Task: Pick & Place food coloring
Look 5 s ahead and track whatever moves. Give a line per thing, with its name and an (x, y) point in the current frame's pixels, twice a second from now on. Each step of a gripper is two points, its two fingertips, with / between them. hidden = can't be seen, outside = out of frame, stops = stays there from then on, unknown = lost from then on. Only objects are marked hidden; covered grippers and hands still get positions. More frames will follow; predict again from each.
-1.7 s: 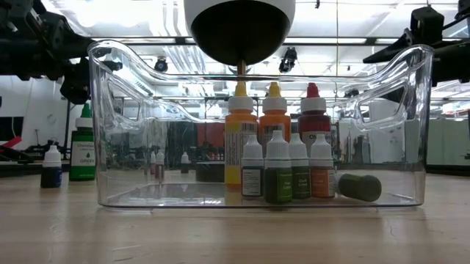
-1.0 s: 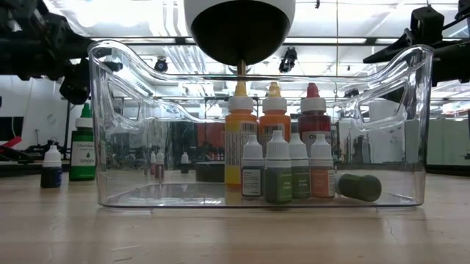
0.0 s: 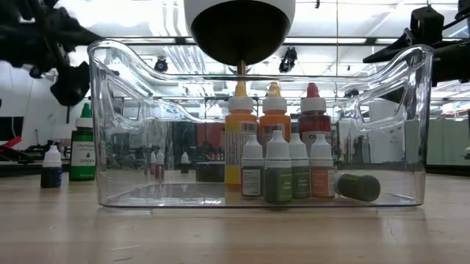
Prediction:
robot's left gripper: (115, 74)/(109, 50) (127, 34)/(133, 18) (129, 17)/(137, 9) (146, 38)/(153, 33) (163, 78)/(162, 81) (171, 104)/(167, 108) (179, 130)/(171, 134) (190, 145)/(183, 150) (193, 151)/(186, 156) (190, 153)/(187, 156) (183, 160)/(182, 161)

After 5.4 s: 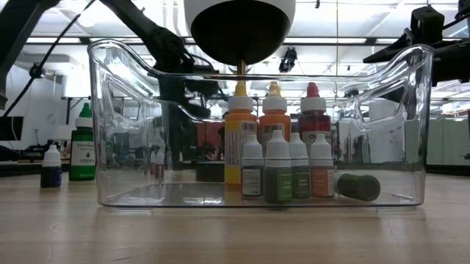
small dark food coloring bottle: (180, 160) (160, 115) (138, 78) (116, 60) (118, 49) (152, 32) (176, 32) (196, 53) (210, 91) (218, 129) (216, 148)
robot's left gripper: (182, 156)/(181, 156) (170, 123)/(169, 123) (139, 76)/(139, 76) (113, 50)/(113, 48) (107, 46)/(107, 44) (151, 22)/(151, 19) (173, 24)/(174, 21) (194, 47)/(195, 44) (207, 86)/(208, 84) (217, 120)/(218, 119) (215, 143)/(215, 144)

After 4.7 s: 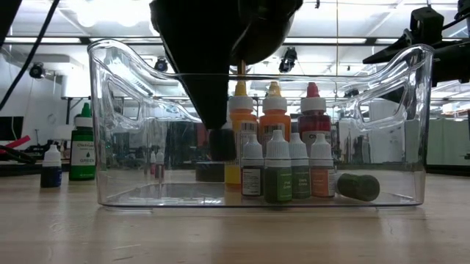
small dark food coloring bottle: (221, 133) (212, 158) (208, 167) stops
black and white globe lamp: (240, 31) (240, 31) (240, 31) (240, 31) (240, 31) (240, 31) (240, 31) (247, 32) (253, 34) (250, 34) (248, 34)
robot's left gripper: (220, 128)/(221, 127) (211, 151)/(211, 151) (207, 152)/(207, 153) (211, 132)/(212, 130) (198, 51)/(199, 34) outside (119, 43)/(118, 33) (140, 91)/(142, 89) (154, 116)/(157, 117) (140, 125)/(144, 127) (147, 145)/(152, 148)

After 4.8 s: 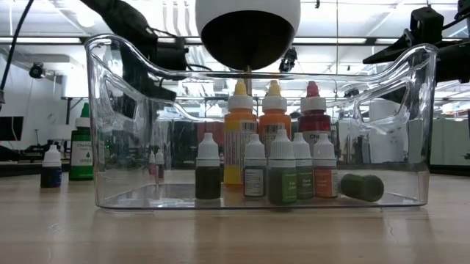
small pink food coloring bottle: (153, 164) (153, 164) (153, 164) (153, 164) (145, 139) (129, 97) (104, 46) (103, 11) (130, 12) (165, 39) (198, 72)
robot's left gripper: (142, 141)/(147, 144) (150, 152)/(155, 155) (153, 156)/(158, 159) (154, 157)/(156, 158) (147, 143)/(148, 143) (125, 95)/(126, 95) (109, 40)/(109, 38) outside outside (179, 20)/(179, 16) (203, 69)/(203, 67)

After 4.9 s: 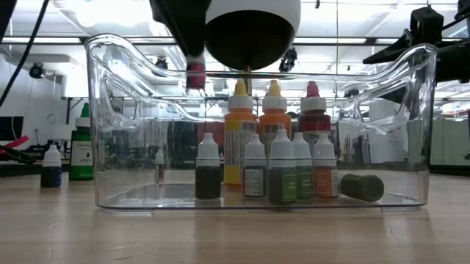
small pink food coloring bottle: (195, 66) (207, 98) (218, 130) (226, 156) (227, 166) stops
robot's left gripper: (199, 59)/(200, 57) (217, 87)/(218, 86) (226, 114)/(228, 113) (233, 143)/(235, 144) (228, 156)/(230, 157) (234, 146)/(241, 147) (209, 92)/(221, 76) outside (107, 5)/outside (109, 71)/(108, 62) (132, 100)/(136, 98)

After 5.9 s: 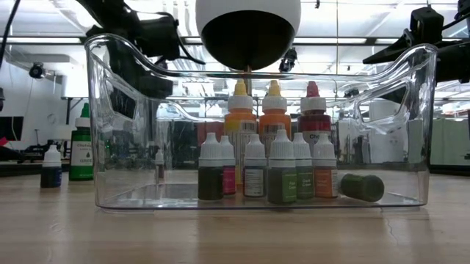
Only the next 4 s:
robot's left gripper: (145, 142)/(155, 138) (156, 143)/(167, 138) (160, 146)/(163, 143) (164, 151)/(161, 154) (165, 154)/(162, 157) (163, 151)/(161, 153) (163, 152)/(162, 153) (164, 146)/(164, 146) (164, 135)/(164, 135)

